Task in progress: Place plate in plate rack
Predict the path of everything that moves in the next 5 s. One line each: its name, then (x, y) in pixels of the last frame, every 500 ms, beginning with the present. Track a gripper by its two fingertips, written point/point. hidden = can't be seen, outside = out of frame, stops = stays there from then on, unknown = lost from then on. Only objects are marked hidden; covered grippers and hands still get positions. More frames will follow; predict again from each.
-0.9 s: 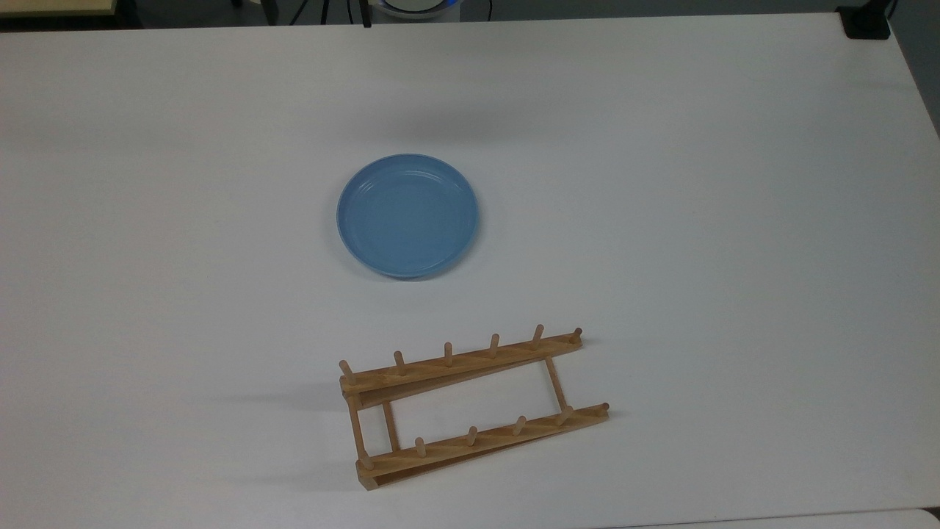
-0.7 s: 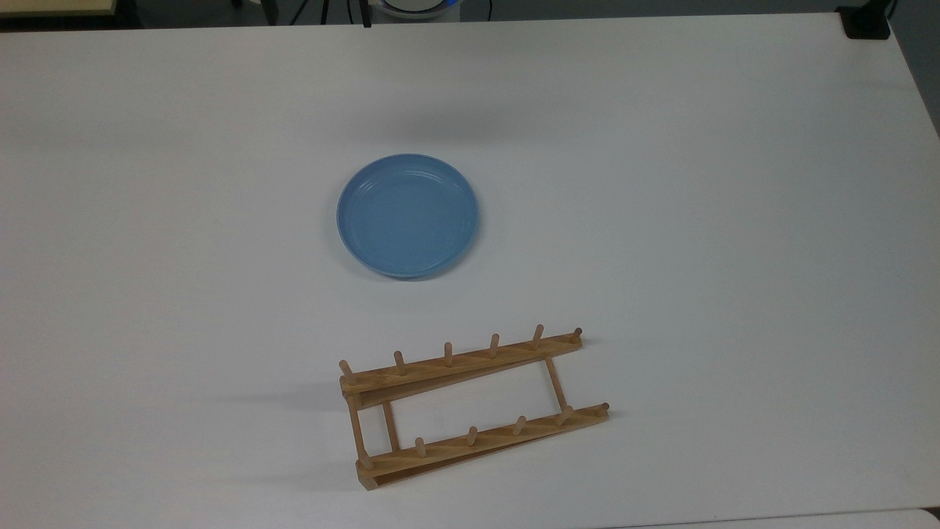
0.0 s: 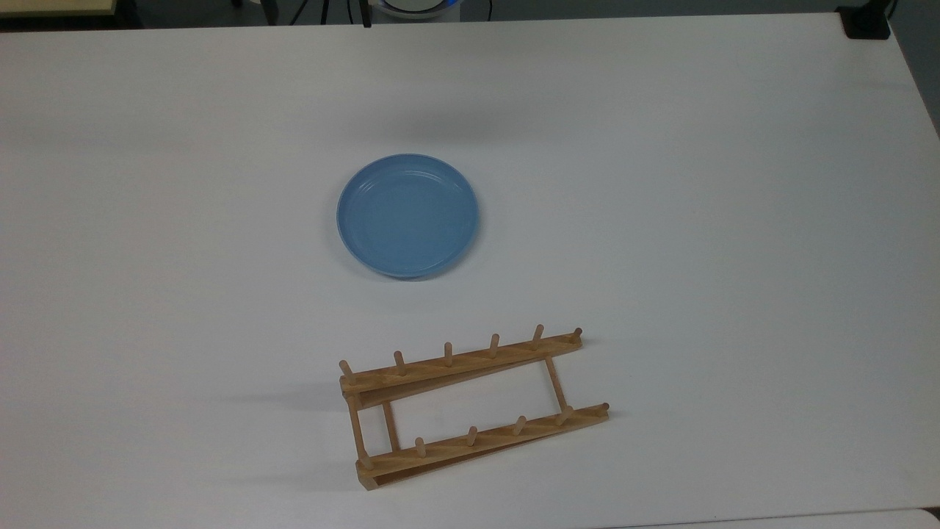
blue plate: (408, 216) (408, 216) (408, 216) (408, 216) (408, 216) (408, 216) (404, 219) (384, 223) (316, 197) (305, 252) (325, 299)
gripper: (278, 22)/(364, 24) (266, 27)/(351, 19) (244, 48)/(320, 31) (260, 120)/(327, 109) (292, 176)/(351, 173) (304, 209)/(363, 213) (332, 218)/(346, 219) (322, 223)/(326, 223) (223, 166)/(228, 167) (217, 184)/(223, 186) (256, 223)/(260, 227)

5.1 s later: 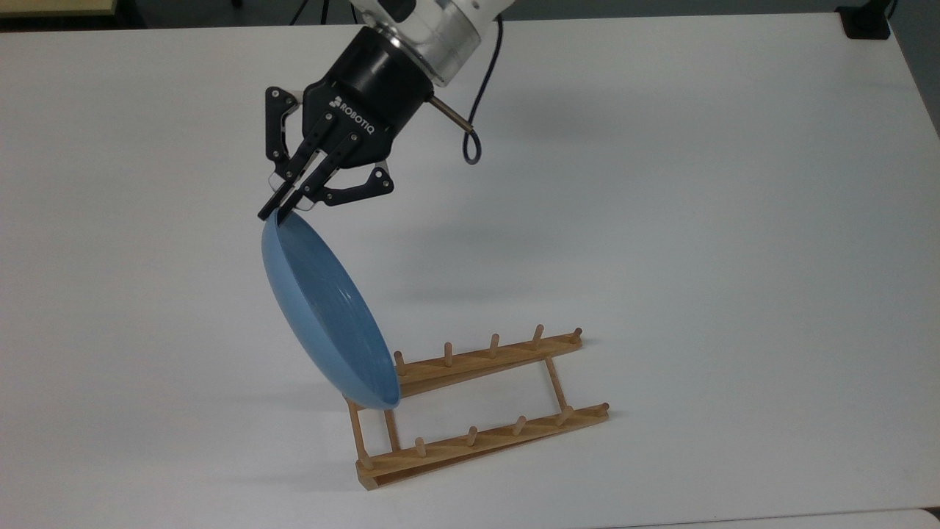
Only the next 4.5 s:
blue plate: (331, 309) (331, 344) (350, 378) (359, 389) (363, 395) stops
gripper: (260, 219)/(265, 223) (289, 247)/(292, 251) (309, 281)/(312, 285) (319, 297)/(322, 301) (321, 294)/(342, 320) (295, 245)/(348, 316) (308, 179)/(359, 241) (317, 91)/(370, 141) (303, 6)/(375, 42) outside/(352, 1)

